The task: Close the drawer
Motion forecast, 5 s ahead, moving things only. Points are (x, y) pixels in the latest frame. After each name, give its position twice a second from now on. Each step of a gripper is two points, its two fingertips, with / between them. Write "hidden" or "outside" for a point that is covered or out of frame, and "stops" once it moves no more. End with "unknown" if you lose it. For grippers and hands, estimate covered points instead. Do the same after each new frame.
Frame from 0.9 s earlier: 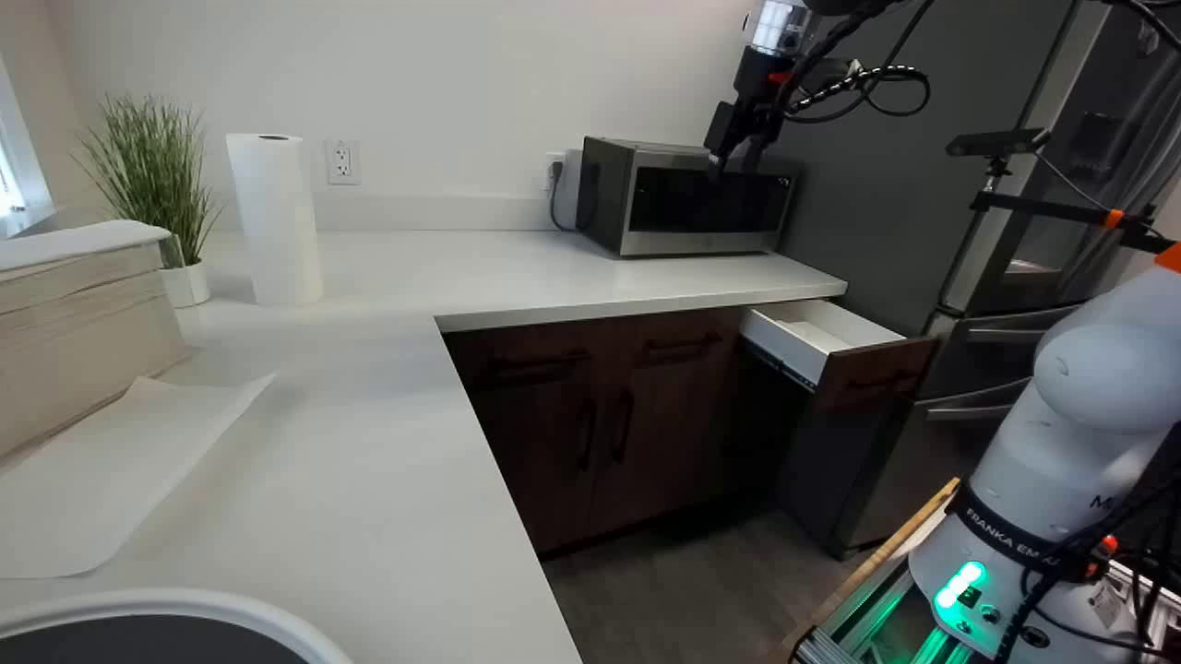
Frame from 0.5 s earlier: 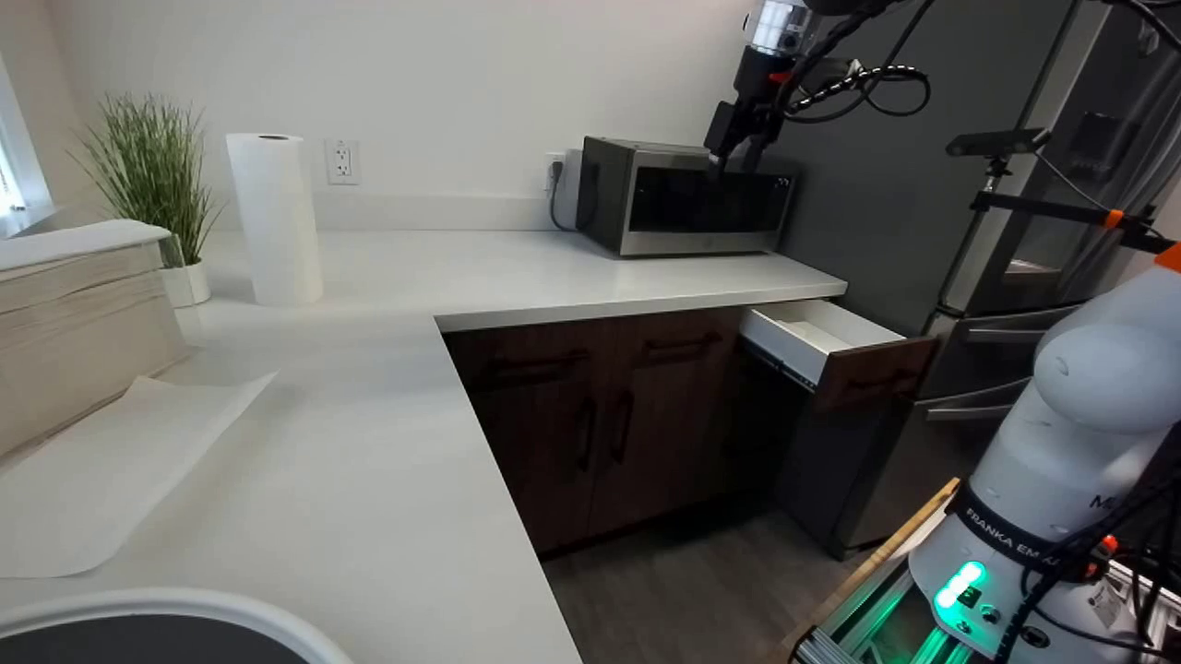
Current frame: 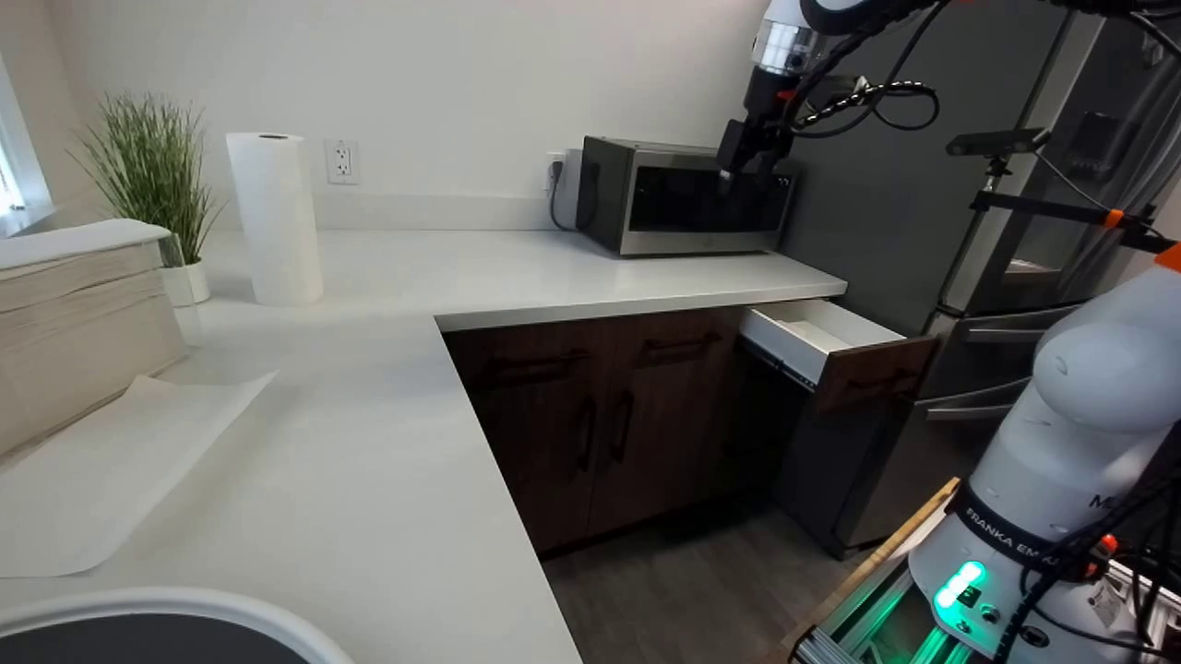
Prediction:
gripper: (759, 185)/(727, 194) (808, 226)/(776, 238) (835, 253)/(806, 269) (859, 283)/(828, 298) (855, 276)/(825, 292) (869, 296)/(838, 311) (869, 321)/(841, 337) (862, 348)/(835, 362) (860, 346)/(833, 361) (868, 353)/(847, 363) (855, 365)/(850, 368)

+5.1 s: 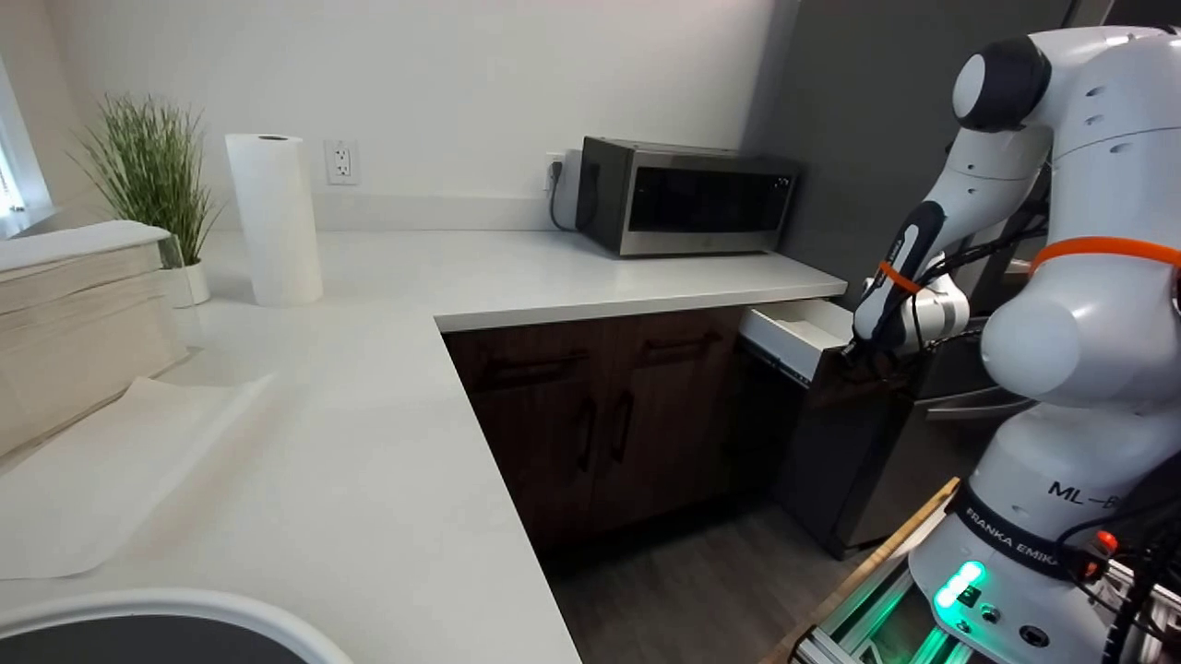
white drawer with dark wood front: (829, 349) (813, 343) (797, 338) (794, 336) (785, 332) (775, 327) (767, 323) stops
gripper: (850, 366)/(848, 367) (827, 359)/(827, 359) (808, 348)/(808, 348) (806, 346)/(806, 346) (792, 337)/(792, 337) (775, 327)/(775, 328) (766, 322)/(766, 323) (761, 320)/(760, 320) (763, 322)/(761, 323) (775, 320)/(760, 329) (792, 333)/(769, 346)

